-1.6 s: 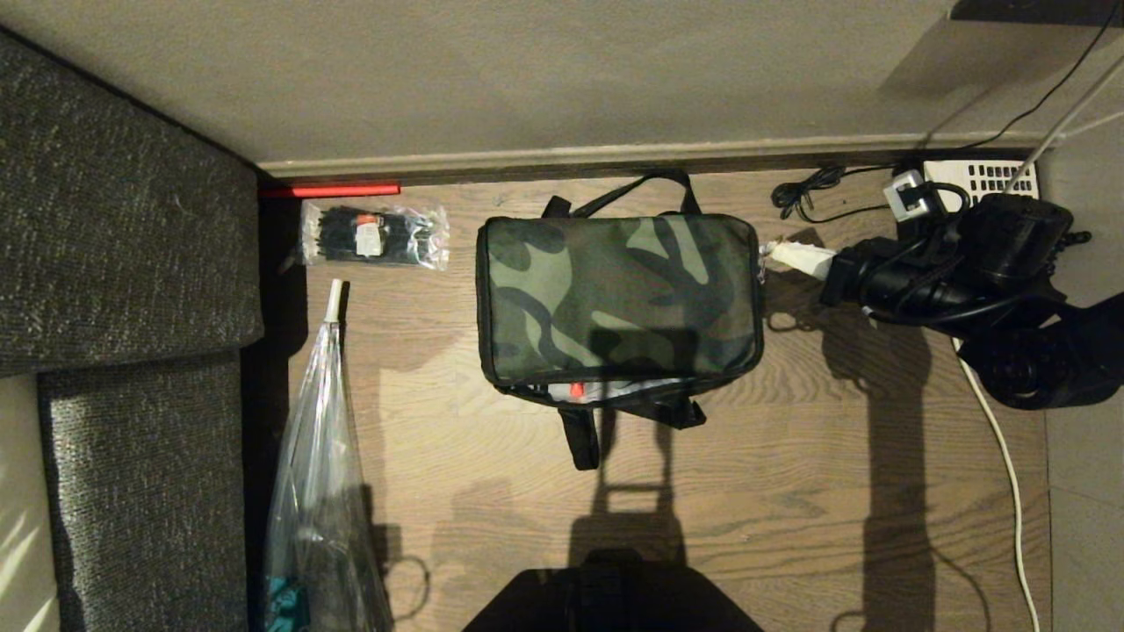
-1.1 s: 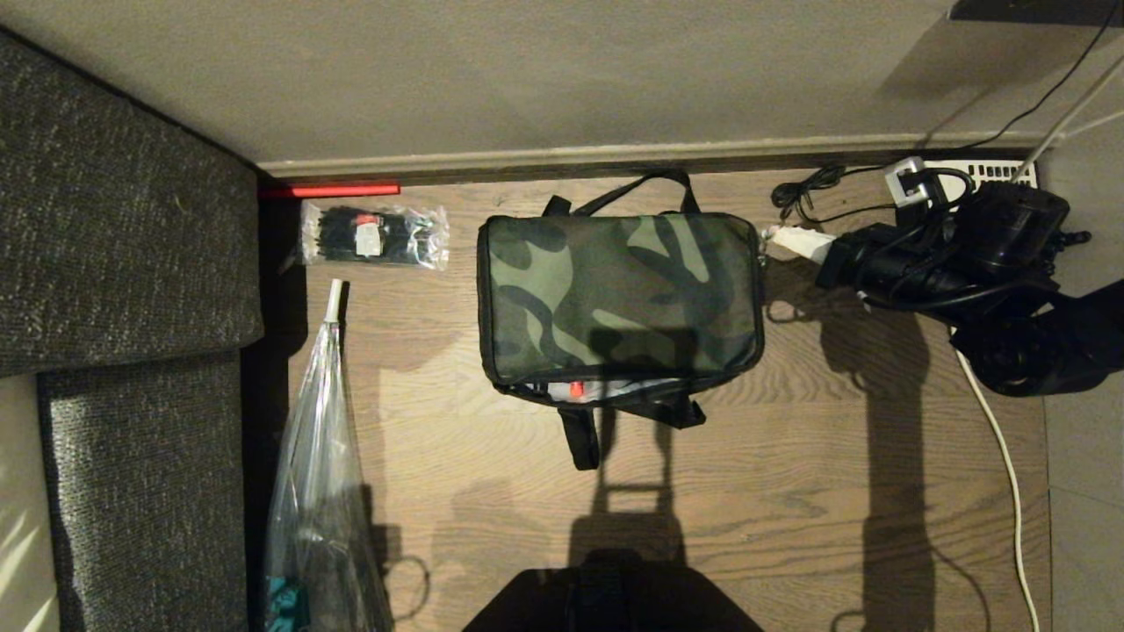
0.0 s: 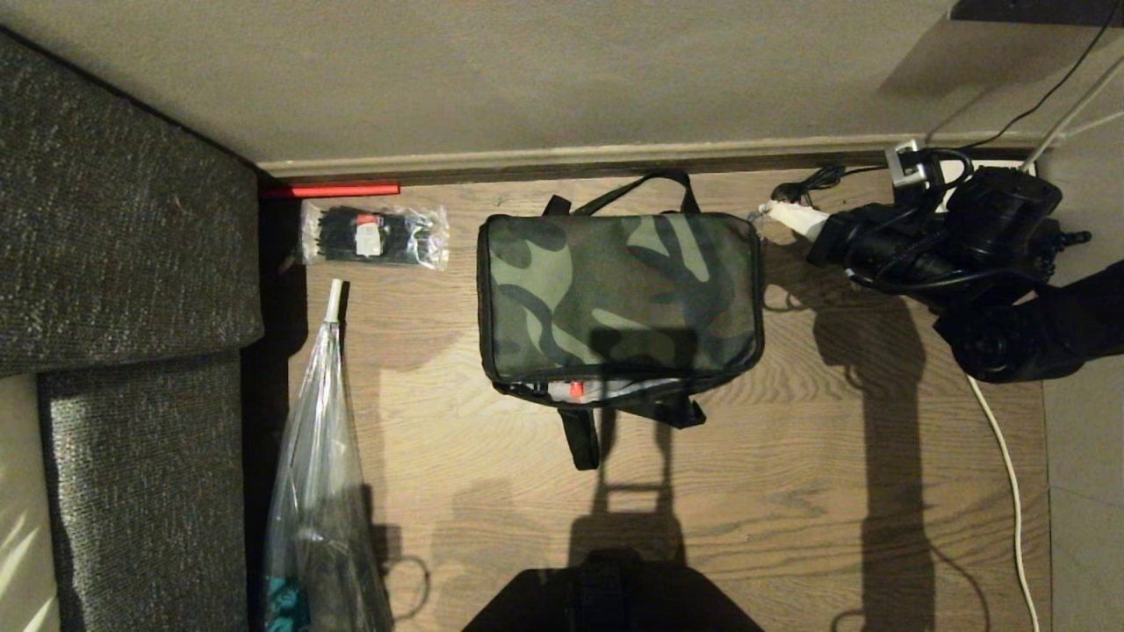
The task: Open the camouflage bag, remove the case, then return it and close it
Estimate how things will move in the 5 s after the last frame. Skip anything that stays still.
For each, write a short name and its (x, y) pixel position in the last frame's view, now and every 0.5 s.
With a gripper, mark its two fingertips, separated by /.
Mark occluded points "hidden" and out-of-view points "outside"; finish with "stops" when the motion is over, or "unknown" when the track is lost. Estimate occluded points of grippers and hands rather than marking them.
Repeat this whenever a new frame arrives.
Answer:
robot's right gripper: (775, 193)/(777, 193) (775, 190)/(777, 190) (776, 184)/(777, 184) (773, 199)/(774, 199) (762, 222)/(778, 220) (747, 274)/(775, 272) (748, 306)/(772, 321) (722, 303)/(745, 325) (706, 287)/(728, 317) (736, 189)/(735, 259) (783, 98)/(760, 194)

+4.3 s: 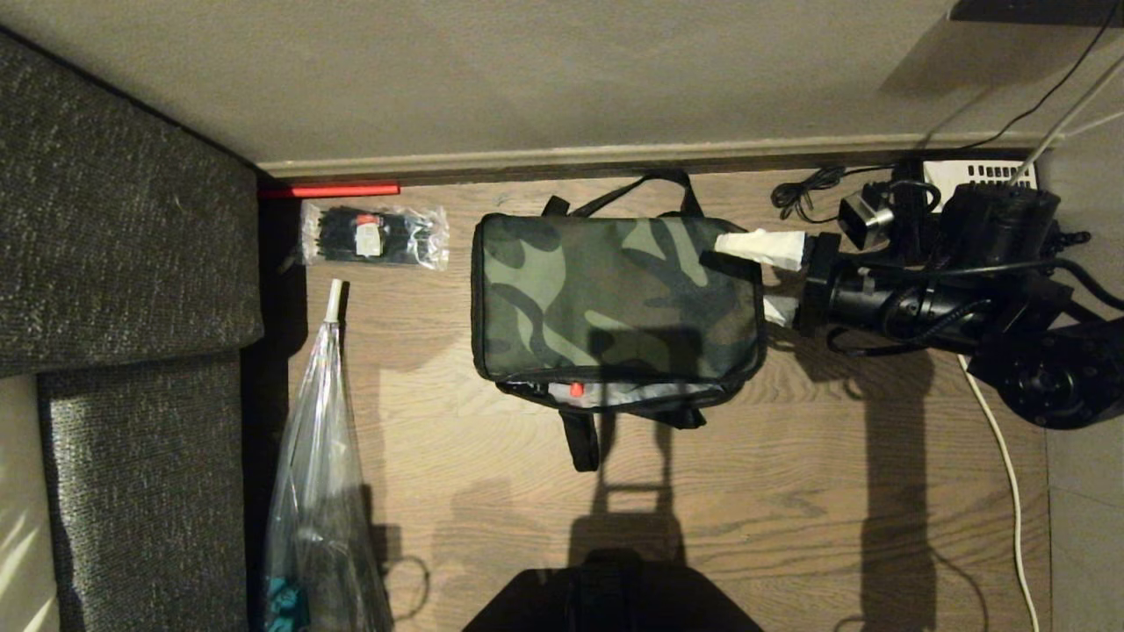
camouflage bag: (618, 311) (622, 299) (626, 288) (627, 232) stops
robot's right gripper: (720, 231)/(730, 283) (773, 115)/(754, 206) (812, 57)/(774, 158) (840, 30)/(792, 134) (818, 94)/(782, 180) (749, 240)/(760, 296) (795, 380)/(801, 401) (851, 444)/(851, 444) (1050, 591)/(1051, 590) outside outside

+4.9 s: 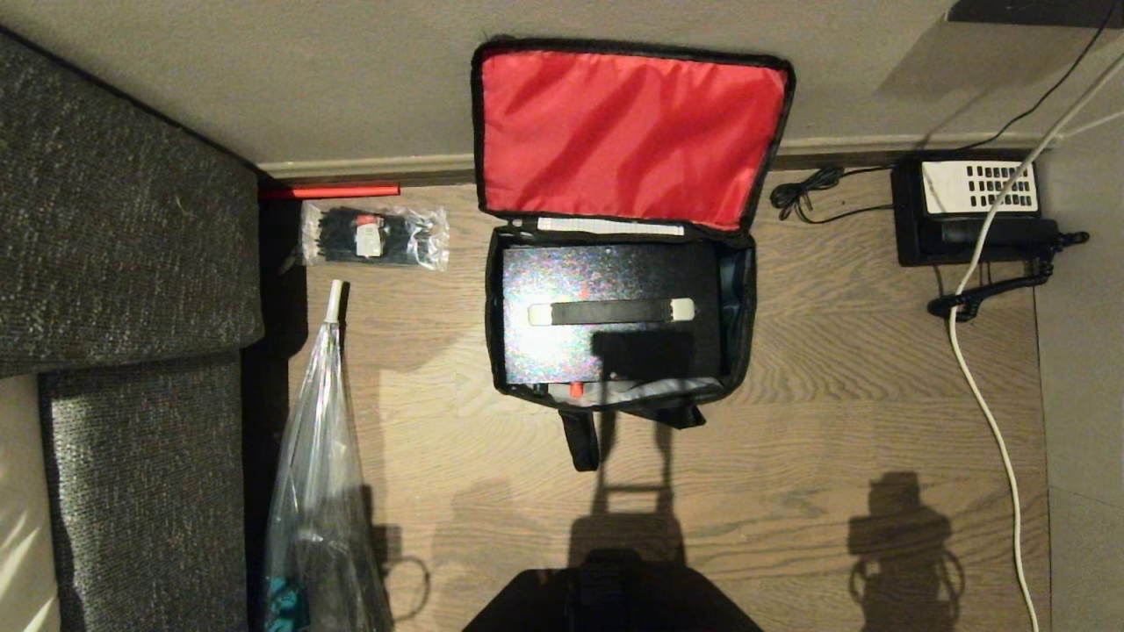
robot's right gripper: outside outside outside outside outside outside outside outside outside outside (744, 319)/(745, 318)

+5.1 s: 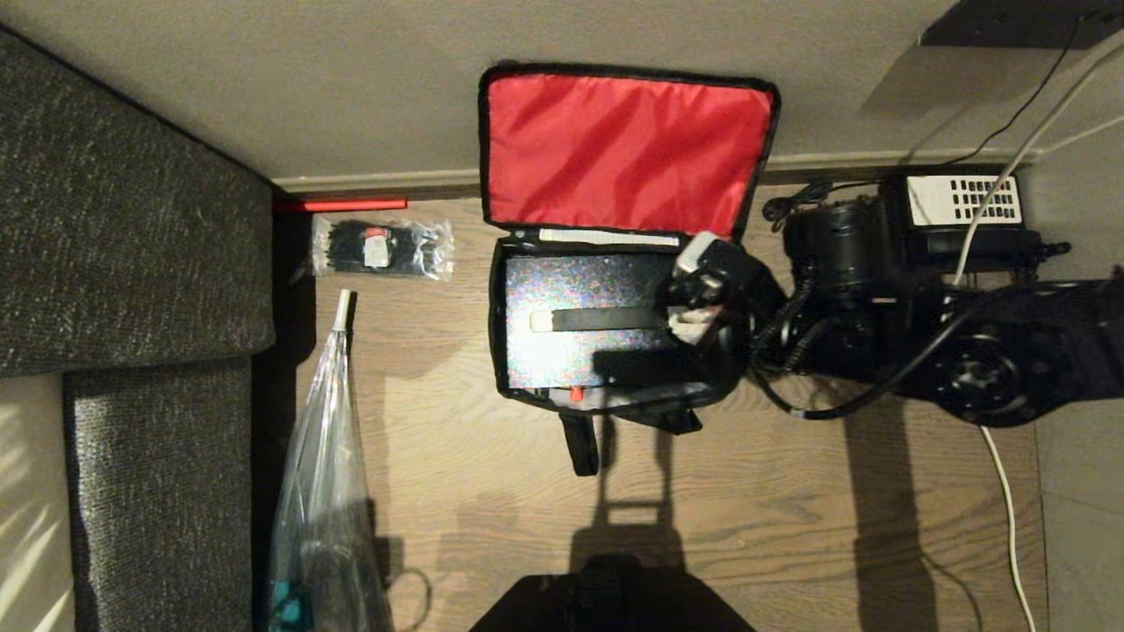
robot's right gripper: (677, 318)/(684, 309) (625, 345)/(658, 293) (654, 341)/(692, 271) (617, 338)/(665, 268) (615, 352)/(661, 282) (608, 346)/(648, 278) (613, 339)/(639, 271) (608, 335)/(634, 269) (611, 326)/(638, 262) (611, 320)/(641, 258) (615, 321)/(648, 256)

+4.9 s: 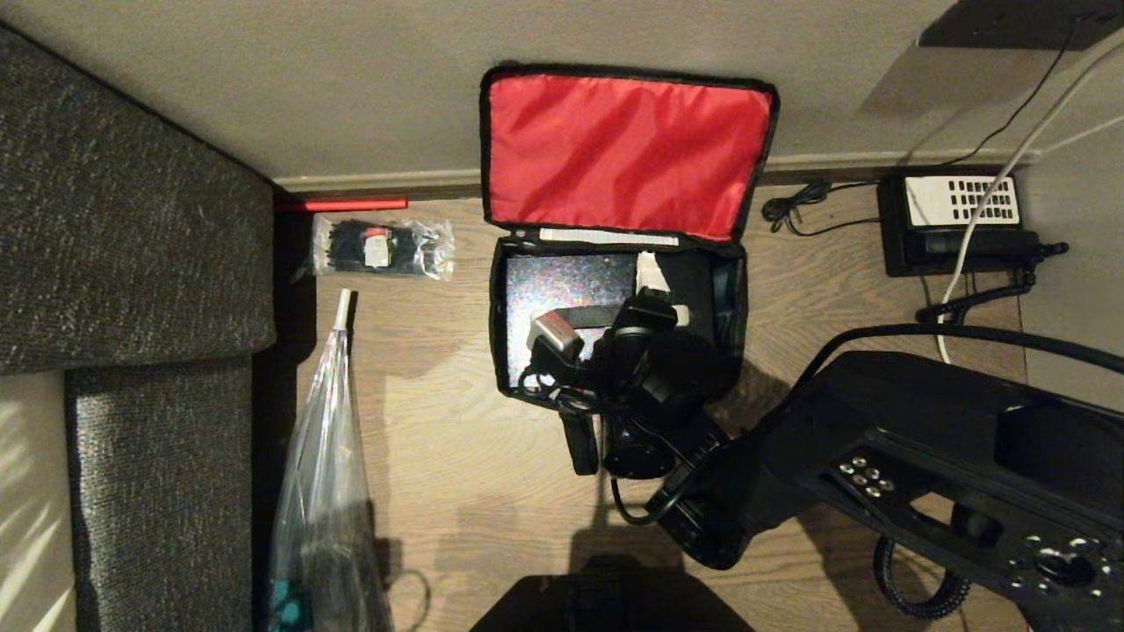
camouflage bag: (623, 241) (623, 241) (623, 241) (623, 241) (623, 241) (623, 237) (622, 190) stops
glittery black case with handle: (609, 321) (609, 321) (609, 321) (609, 321) (609, 321) (609, 318) (608, 276) stops
robot's right gripper: (616, 320)/(647, 256) (614, 322)/(649, 255) (606, 335)/(641, 267) (605, 344)/(639, 276) (603, 344)/(637, 275) (602, 344)/(636, 276) (602, 344)/(636, 276) (599, 336)/(634, 269) (602, 312)/(637, 245) (604, 278)/(632, 215) (598, 285)/(623, 223)

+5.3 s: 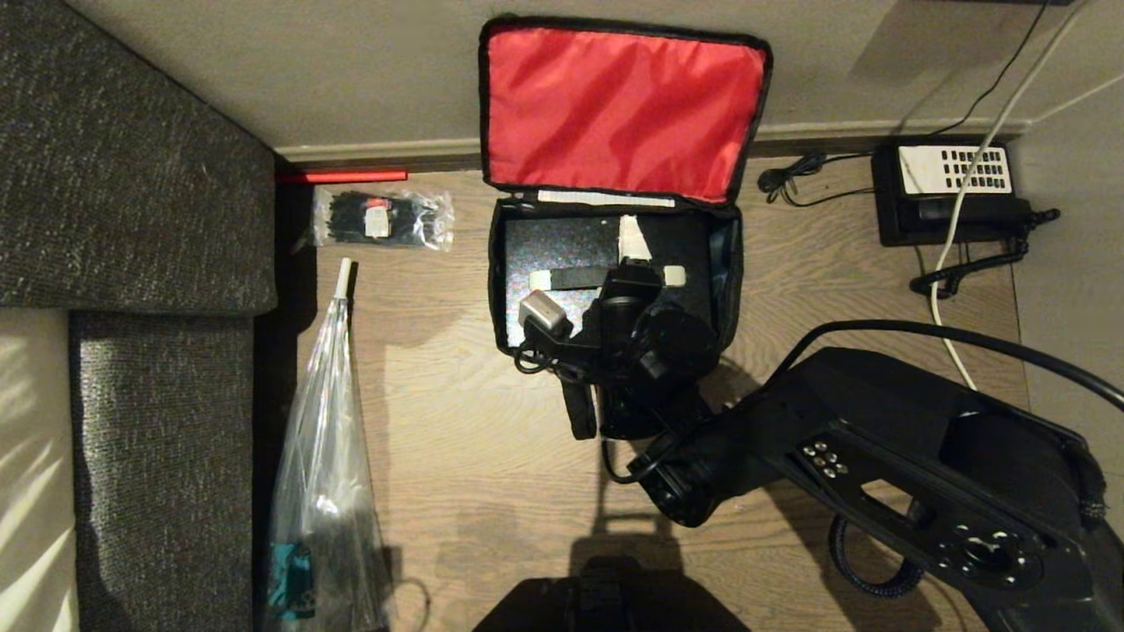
robot's right gripper: (600, 296)/(619, 234) (602, 298)/(618, 236) (613, 294)/(629, 231) (615, 307)/(627, 246) (612, 293)/(627, 233) (613, 284)/(630, 225) (616, 280)/(635, 217) (616, 276)/(644, 205) (608, 286)/(634, 217) (611, 290)/(634, 223) (614, 279)/(637, 213)

